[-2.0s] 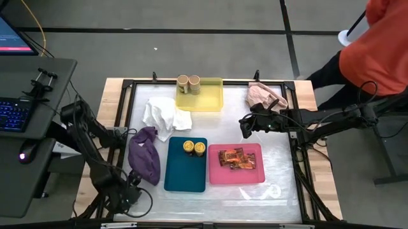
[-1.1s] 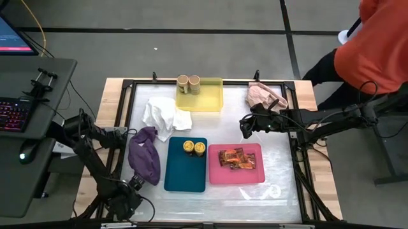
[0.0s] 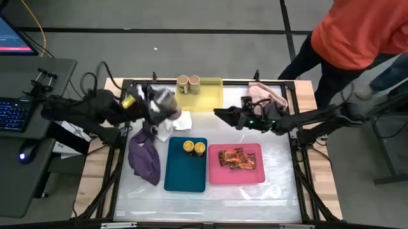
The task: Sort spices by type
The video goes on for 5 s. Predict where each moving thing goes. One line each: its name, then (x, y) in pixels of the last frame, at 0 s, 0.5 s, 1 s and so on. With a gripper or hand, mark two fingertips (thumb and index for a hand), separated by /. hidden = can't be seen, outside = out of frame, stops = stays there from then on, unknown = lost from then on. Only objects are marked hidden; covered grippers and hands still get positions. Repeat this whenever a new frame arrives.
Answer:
spice jar with tan lid: (166, 105) (177, 90) (164, 79) (157, 73) (161, 75) (168, 77) (176, 79) (179, 80) (179, 81) (183, 80) (192, 77)
robot's left gripper: (175, 96)/(177, 110) (183, 80)/(184, 91) (159, 57)/(153, 65) (163, 59)/(157, 67) (165, 60)/(160, 70) (177, 63)/(172, 76) (181, 67)/(175, 80) (185, 69)/(179, 82) (185, 68)/(179, 82) (187, 68)/(181, 84) (190, 75)/(183, 95)
robot's right gripper: (215, 112)/(214, 110) (190, 113)/(186, 107) (187, 107)/(186, 92) (188, 89)/(196, 71) (188, 91)/(197, 71) (186, 98)/(193, 80) (188, 98)/(192, 78) (188, 98)/(191, 78) (188, 96)/(191, 81) (188, 96)/(190, 82) (200, 88)/(202, 72)

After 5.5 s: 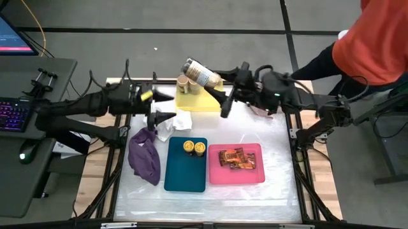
spice jar with tan lid: (201, 74) (209, 89) (215, 97) (217, 99) (217, 99) (217, 100) stops
human hand: outside outside (359, 37)/(356, 41) (343, 27)/(340, 31) (317, 11)/(314, 15) outside outside outside (348, 17)/(344, 21) (362, 25)/(358, 30) (387, 27)/(384, 32)
robot's left gripper: (175, 98)/(177, 113) (167, 114)/(171, 123) (169, 113)/(176, 123) (179, 96)/(186, 110) (196, 90)/(201, 104) (198, 92)/(198, 92) (205, 96)/(205, 96) (207, 95)/(207, 95) (207, 98)/(207, 98) stops
robot's right gripper: (207, 84)/(214, 71) (208, 94)/(216, 88) (213, 100)/(222, 95) (213, 101)/(223, 98) (212, 100)/(222, 98) (212, 101)/(221, 98) (211, 100)/(220, 98) stops

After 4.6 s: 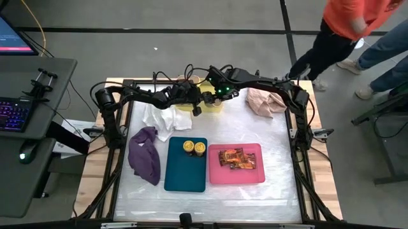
human hand: (365, 27)/(361, 32) (387, 27)/(384, 32) outside outside outside outside outside outside outside outside outside
robot's left gripper: (207, 98)/(207, 98) (209, 100)/(209, 100) (209, 100)/(209, 100) (204, 88)/(204, 88) (194, 82)/(194, 82) (181, 84)/(181, 84) (180, 86)/(180, 86) (180, 86)/(180, 86) (180, 86)/(180, 86) (173, 82)/(173, 82) (171, 89)/(171, 89)
robot's right gripper: (210, 103)/(219, 101) (210, 103)/(220, 101) (209, 101)/(220, 98) (210, 94)/(222, 91) (217, 83)/(229, 76) (232, 98)/(242, 86) (242, 105)/(251, 93) (252, 114)/(266, 114) (235, 114)/(246, 115) (240, 110)/(241, 110) (232, 119)/(232, 119)

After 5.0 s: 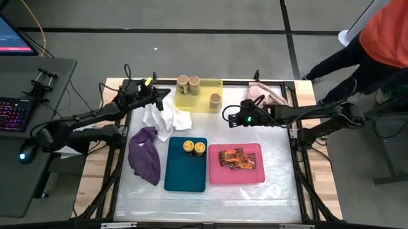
spice jar with tan lid: (215, 103) (215, 103) (215, 103) (215, 103) (215, 103) (215, 103) (215, 102) (214, 100) (213, 97) (211, 94) (210, 92)
human hand: outside outside outside (357, 69)/(354, 73) (355, 95)/(353, 100) (360, 102)/(357, 107) (371, 106)/(371, 111) outside outside outside outside
robot's left gripper: (171, 89)/(171, 89) (170, 92)/(170, 92) (172, 94)/(172, 94) (174, 95)/(174, 95) (176, 95)/(176, 95) (178, 97)/(178, 97) (178, 98)/(178, 98) (178, 98)/(178, 99) (178, 99)/(178, 99) (179, 101)/(179, 101) (180, 102)/(180, 102)
robot's right gripper: (232, 119)/(232, 119) (221, 116)/(221, 116) (220, 108)/(220, 108) (218, 107)/(218, 107) (218, 106)/(218, 106) (218, 106)/(218, 106) (212, 104)/(212, 104) (210, 101)/(210, 101) (216, 102)/(216, 102) (212, 98)/(212, 98) (210, 97)/(210, 97)

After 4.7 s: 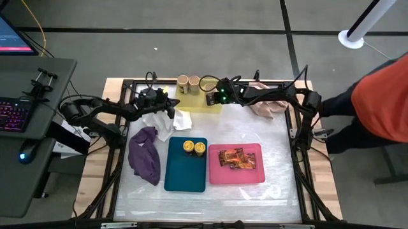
spice jar with tan lid: (210, 92) (210, 92) (209, 91) (207, 89) (206, 87) (203, 85) stops
robot's left gripper: (180, 102)/(180, 102) (180, 102)/(180, 102) (180, 102)/(180, 102) (180, 102)/(180, 102) (180, 102)/(180, 102) (180, 102)/(180, 102) (180, 102)/(180, 102) (179, 92)/(180, 92) (167, 109)/(167, 109) (164, 117)/(164, 117) (164, 120)/(164, 120)
robot's right gripper: (212, 97)/(212, 97) (213, 101)/(213, 101) (215, 97)/(215, 97) (212, 97)/(212, 97) (209, 95)/(209, 95) (205, 89)/(205, 89) (204, 90)/(204, 90) (215, 85)/(215, 85) (231, 97)/(231, 97) (237, 104)/(237, 104) (244, 129)/(244, 129)

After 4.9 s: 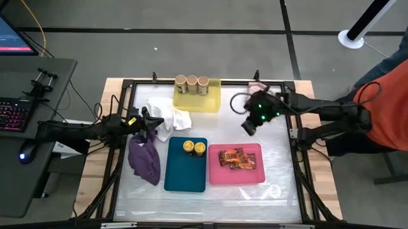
human hand: outside outside (395, 163)/(400, 170) (393, 153)/(397, 160) (390, 140)/(393, 146) (379, 122)/(382, 128) (368, 104)/(372, 109) (362, 83)/(365, 88) (362, 58)/(362, 63) (362, 34)/(360, 38) (362, 19)/(358, 23)
robot's right gripper: (242, 125)/(242, 125) (247, 123)/(247, 123) (248, 131)/(248, 131) (248, 136)/(248, 136) (254, 133)/(254, 133) (257, 130)/(257, 130) stops

